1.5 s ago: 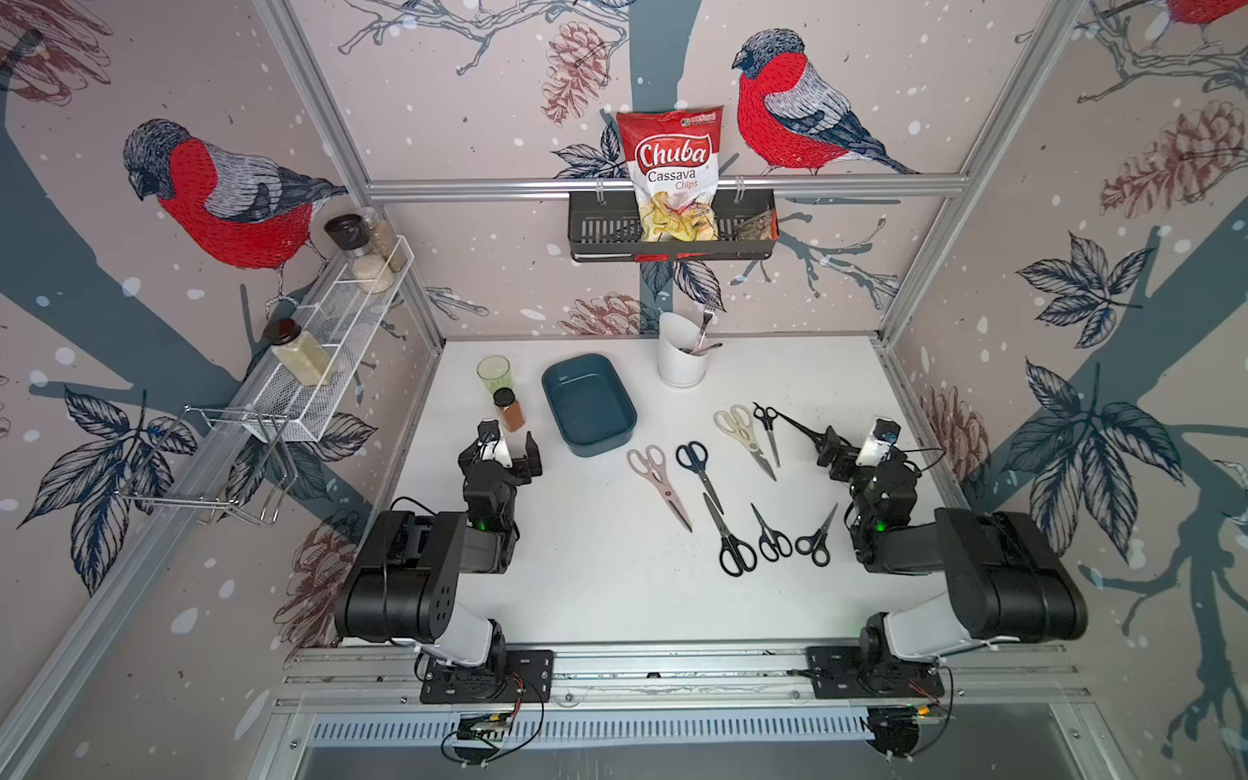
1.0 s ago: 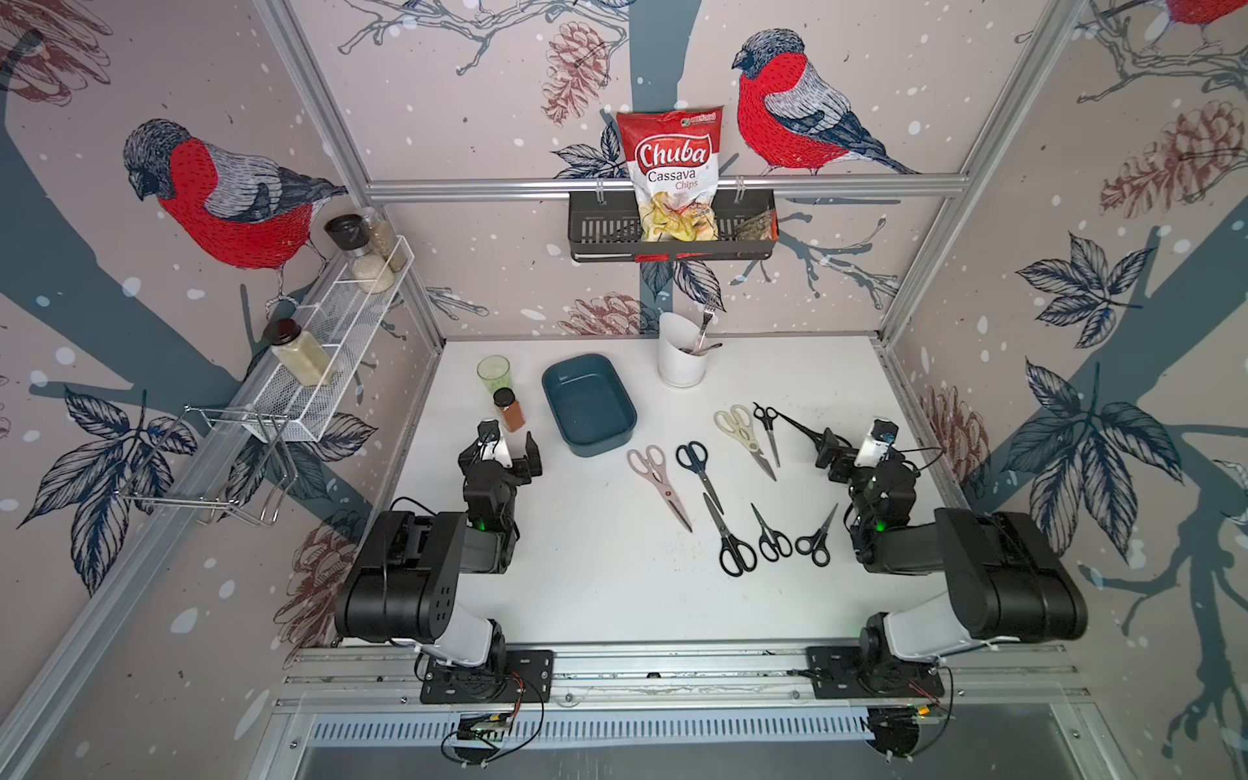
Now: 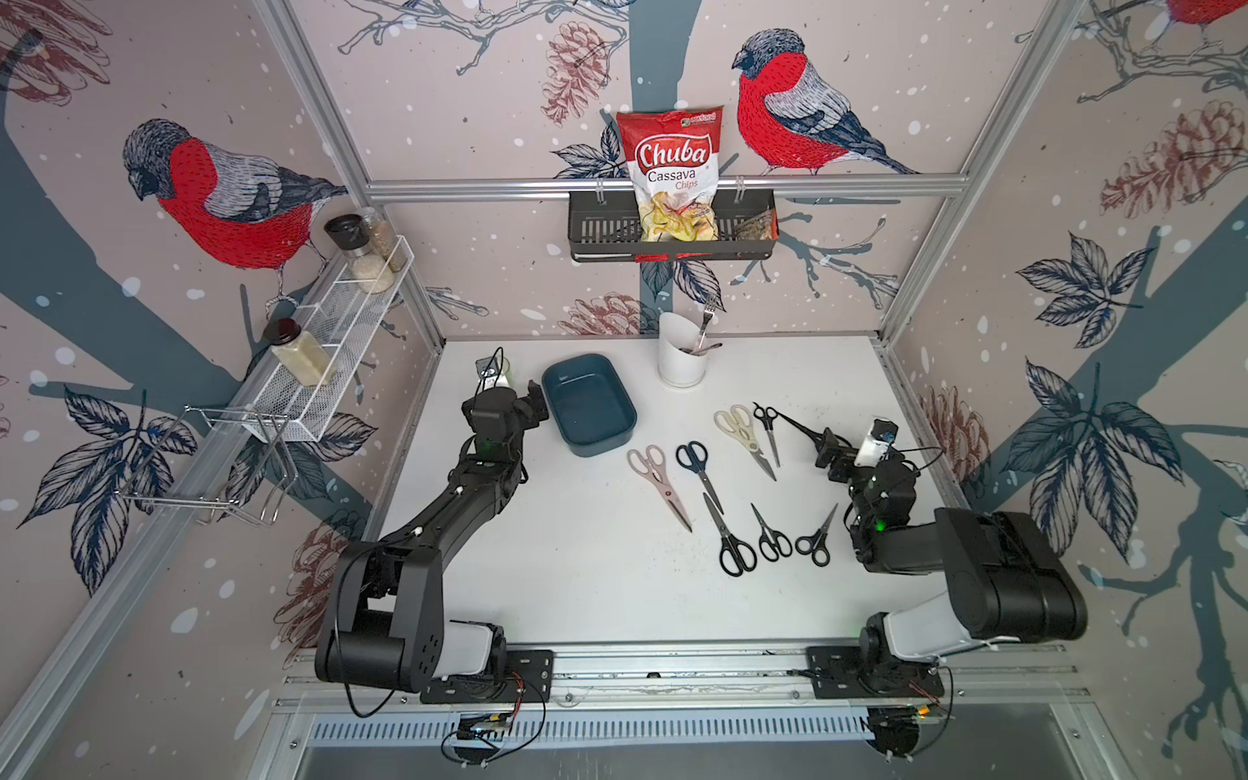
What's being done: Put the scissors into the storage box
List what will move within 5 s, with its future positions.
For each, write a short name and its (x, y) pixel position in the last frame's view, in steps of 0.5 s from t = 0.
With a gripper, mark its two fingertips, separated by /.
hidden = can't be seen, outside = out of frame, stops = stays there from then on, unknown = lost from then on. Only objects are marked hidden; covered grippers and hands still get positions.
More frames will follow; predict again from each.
teal storage box: (589, 404) (590, 406) (592, 408) (593, 413) (583, 446) (579, 458) stops
robot's left gripper: (485, 394)/(531, 383) (529, 425)/(553, 411) (552, 431)/(566, 423) (556, 431)/(559, 430) (543, 471)/(547, 470) (521, 475)/(565, 459) (525, 440)/(566, 426) (525, 436)/(561, 418) stops
robot's right gripper: (826, 432)/(874, 439) (826, 431)/(874, 439) (826, 431)/(874, 439) (826, 431)/(874, 439) (826, 431)/(874, 439) (822, 431)/(867, 437) (743, 397)/(785, 391) (663, 413)/(682, 405) (653, 441)/(665, 436) (657, 451)/(667, 447) (657, 453)/(665, 449)

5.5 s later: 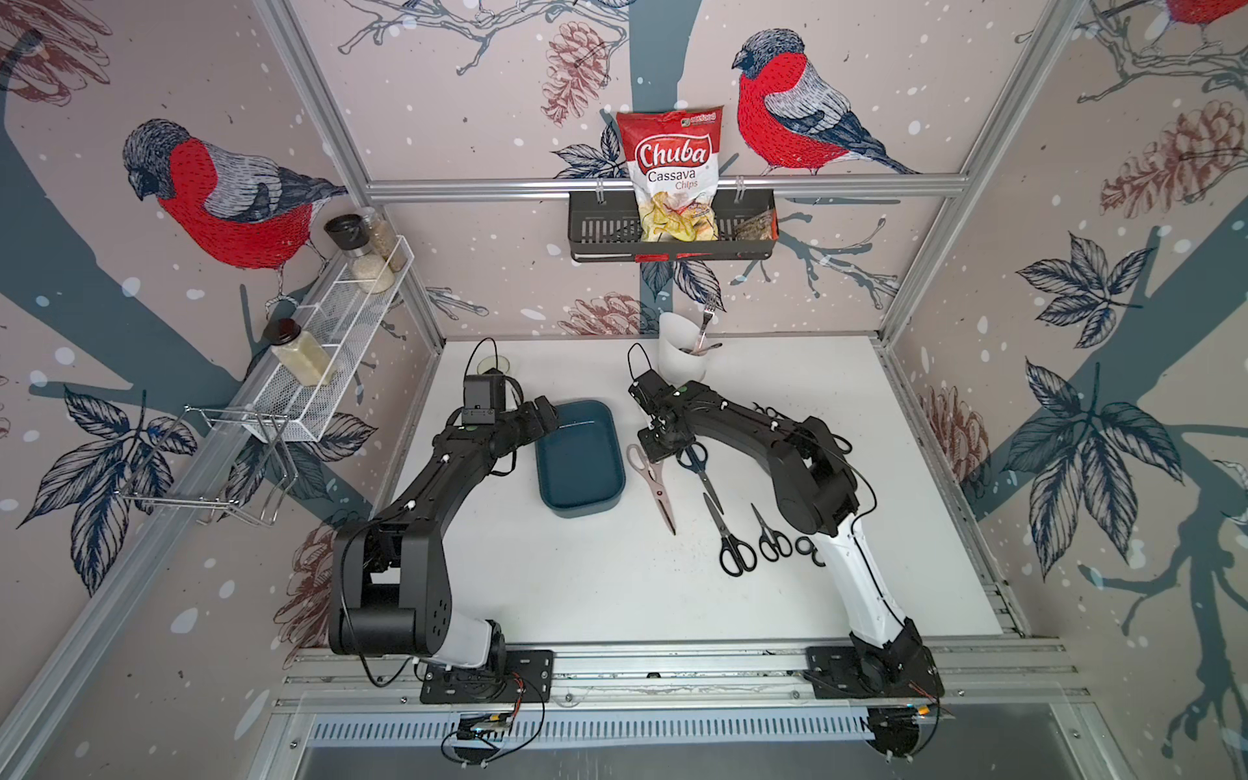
pink scissors: (653, 482) (671, 457) (638, 425) (593, 431) (579, 446) (579, 456) (588, 460) stops
robot's left gripper: (521, 431)/(557, 413) (520, 431)/(556, 412) (511, 431)/(546, 410) (500, 433)/(535, 410) (499, 432)/(534, 409) (499, 432)/(534, 409) (499, 432)/(534, 410) (512, 439)/(546, 417) (529, 462)/(564, 442) stops
robot's right gripper: (660, 451)/(661, 451) (684, 424)/(686, 423) (652, 390)/(654, 390) (606, 396)/(608, 396) (590, 414)/(592, 414) (590, 427)/(592, 427) (591, 428)/(605, 426) (627, 389)/(645, 389) (705, 416)/(720, 416) (677, 437)/(692, 435) (676, 455)/(688, 452)

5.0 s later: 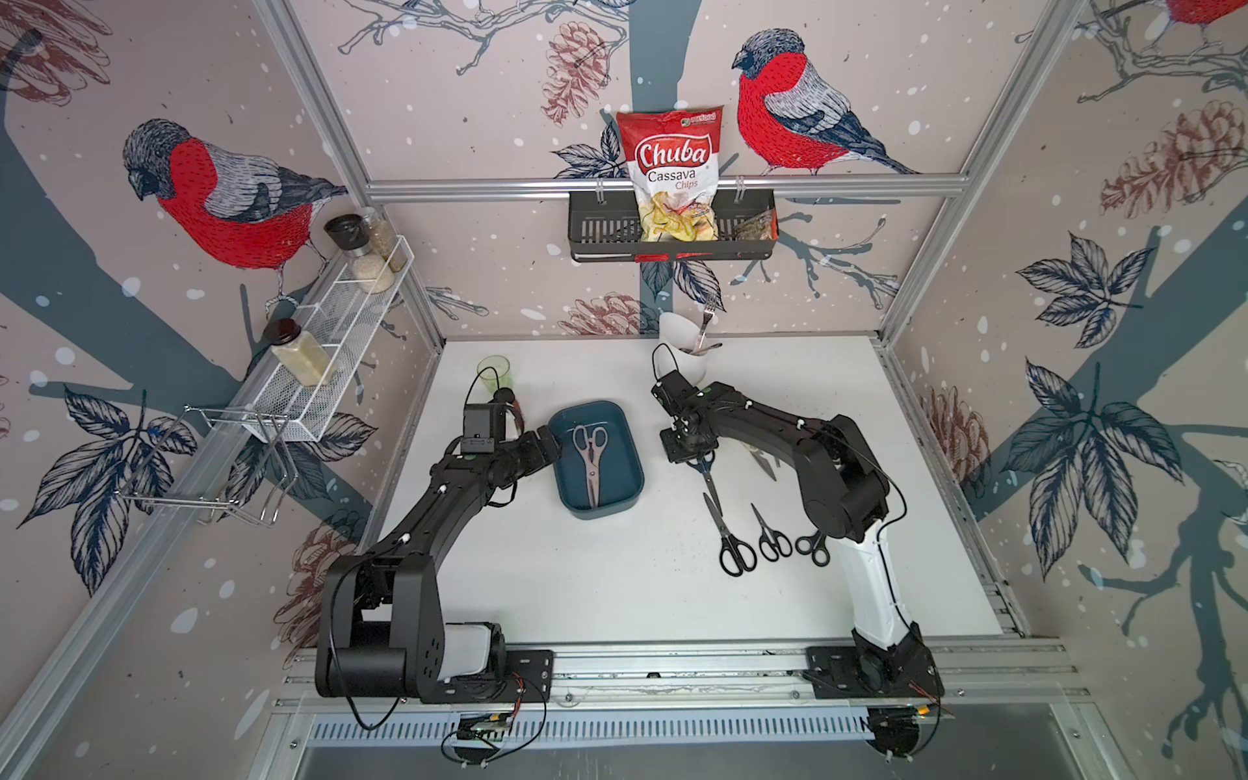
blue-handled scissors: (704, 472) (704, 472) (707, 469) (712, 456) (679, 428) (620, 426) (597, 448) (601, 456) (604, 456) (605, 456) hidden
robot's left gripper: (527, 463)/(562, 443) (517, 459)/(552, 438) (515, 459)/(550, 438) (515, 460)/(549, 439) (515, 461)/(548, 438) (510, 460)/(542, 436) (504, 458)/(536, 433) (504, 458)/(536, 433) (506, 461)/(537, 436) (559, 455)/(598, 442) (604, 464)/(646, 458)
robot's right gripper: (676, 455)/(688, 452) (680, 460)/(689, 457) (685, 457)/(686, 457) (691, 434)/(694, 434) (662, 400)/(665, 400) (587, 398)/(590, 398) (581, 435)/(584, 435) (579, 433)/(588, 433) (597, 398)/(612, 398) (675, 463)/(692, 461) (738, 523)/(756, 522)

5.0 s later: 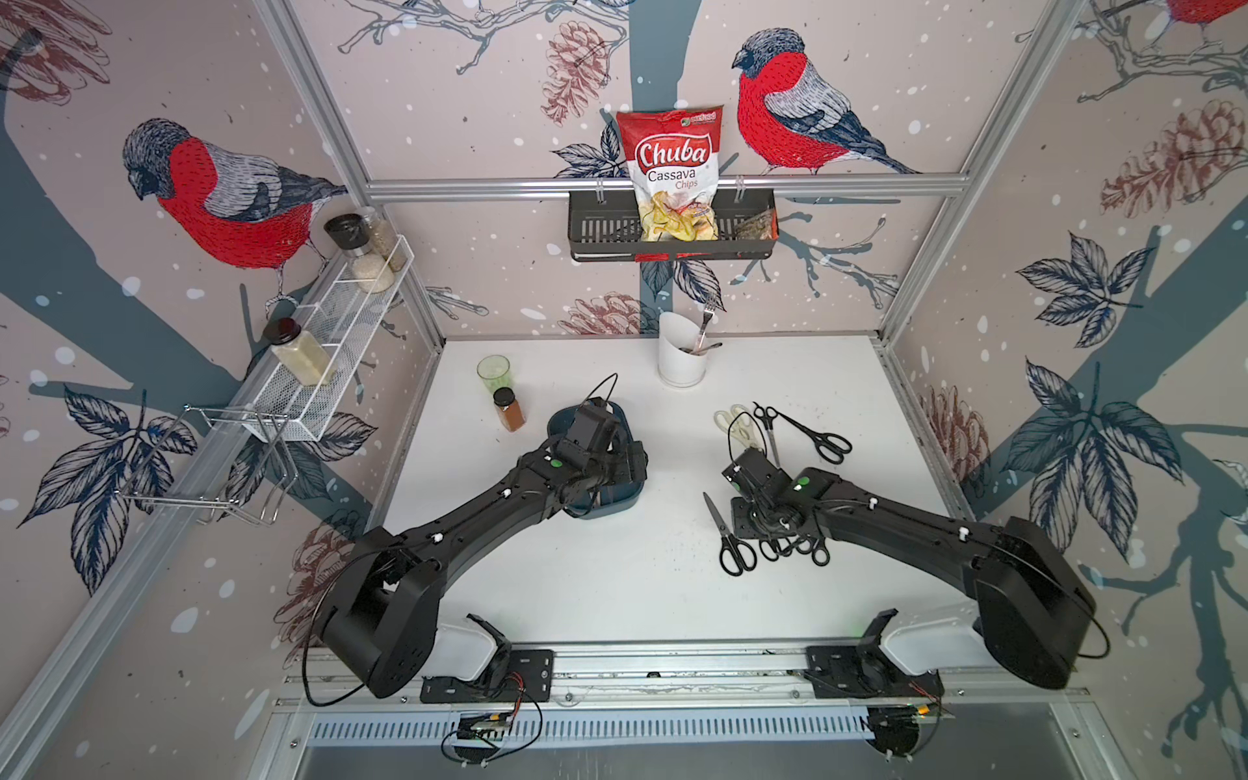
large black-handled scissors: (729, 538) (729, 538) (729, 538) (715, 512) (698, 480) (680, 447) (628, 431) (591, 452) (595, 462) stops
robot's left gripper: (604, 464)/(646, 458) (606, 467)/(648, 462) (603, 470)/(645, 464) (601, 473)/(644, 467) (599, 476)/(642, 470) (576, 471)/(617, 458) (519, 498)/(556, 471) (511, 503)/(546, 474) (510, 502)/(544, 473) (509, 504)/(544, 474) (522, 485)/(557, 459)
robot's right gripper: (738, 523)/(756, 522) (748, 549)/(763, 550) (747, 554)/(758, 555) (748, 553)/(754, 553) (741, 543)/(746, 543) (704, 475)/(708, 475) (644, 451)/(648, 450) (610, 470)/(614, 470) (611, 477)/(615, 476) (605, 468)/(616, 466) (638, 436)/(650, 436)

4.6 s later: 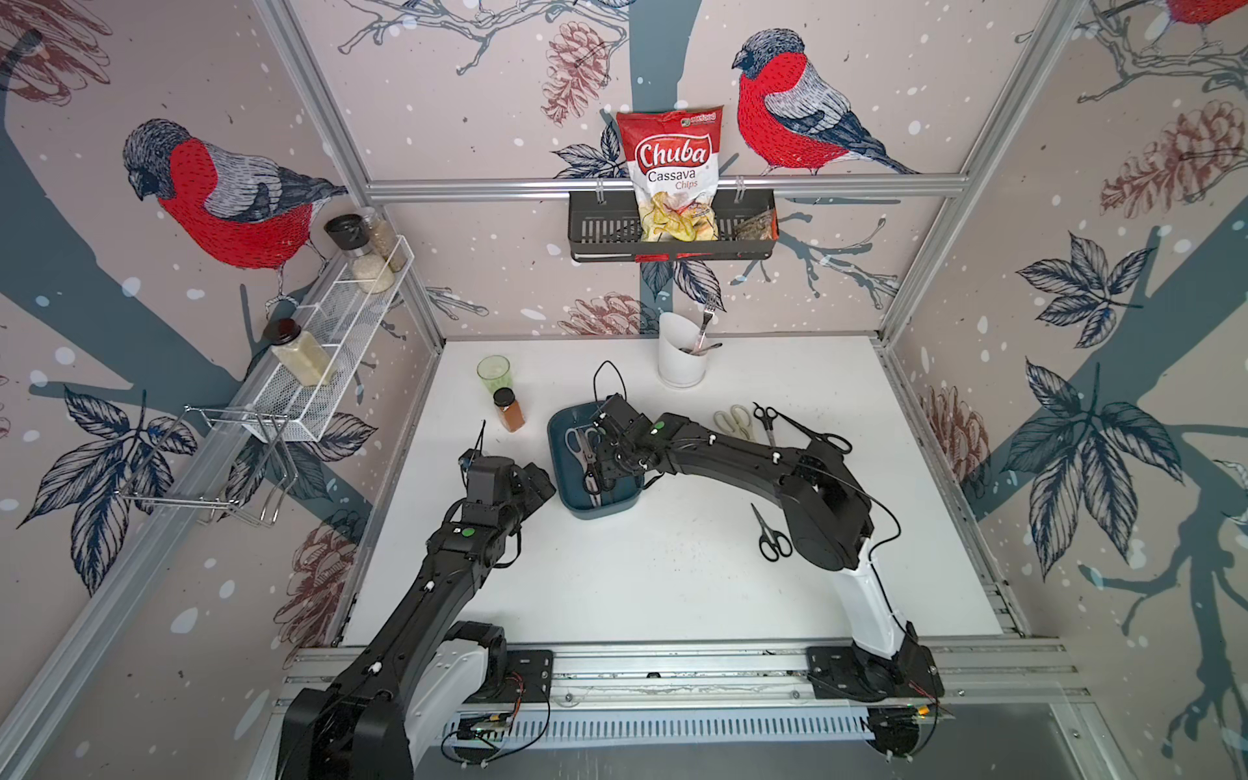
cream-handled scissors: (743, 437) (743, 437) (743, 437) (743, 437) (743, 437) (743, 437) (743, 437) (733, 437) (723, 437) (704, 434) (647, 418)
robot's left gripper: (510, 504)/(545, 474) (527, 480)/(562, 454) (574, 457)/(614, 443) (588, 451)/(630, 443) (583, 455)/(626, 447) (579, 459)/(622, 451) (576, 461)/(620, 453) (575, 461)/(618, 453) (573, 459)/(615, 449) (536, 456)/(575, 437) (511, 481)/(550, 459)
robot's right gripper: (606, 462)/(617, 460) (651, 432)/(663, 433) (721, 427)/(733, 430) (726, 422)/(738, 423) (715, 424)/(728, 420) (712, 428)/(724, 424) (714, 426)/(720, 424) (715, 424)/(717, 423) (715, 418)/(717, 417) (670, 408)/(672, 407) (616, 383)/(618, 383)

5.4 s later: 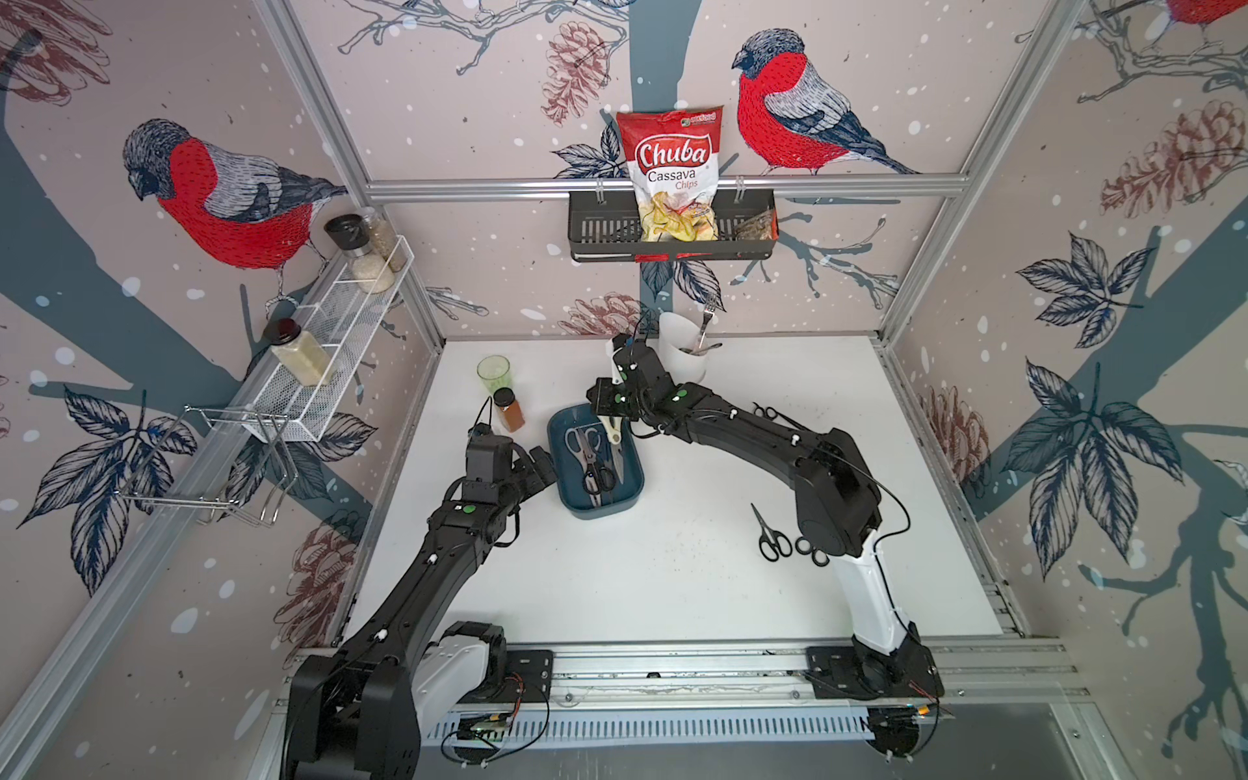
cream-handled scissors: (612, 423) (603, 441) stops
robot's left gripper: (511, 480)/(549, 458) (509, 479)/(547, 456) (508, 480)/(546, 457) (509, 481)/(546, 458) (519, 479)/(556, 457) (532, 466)/(568, 445) (567, 453)/(605, 438) (585, 456)/(625, 444) stops
robot's right gripper: (588, 393)/(590, 393) (580, 410)/(582, 410) (581, 428)/(583, 428) (577, 426)/(589, 429) (592, 408)/(608, 412) (655, 439)/(672, 442) (705, 485)/(722, 485) (750, 538)/(766, 538) (755, 547)/(768, 547) (752, 551)/(762, 550) (753, 553)/(759, 552)

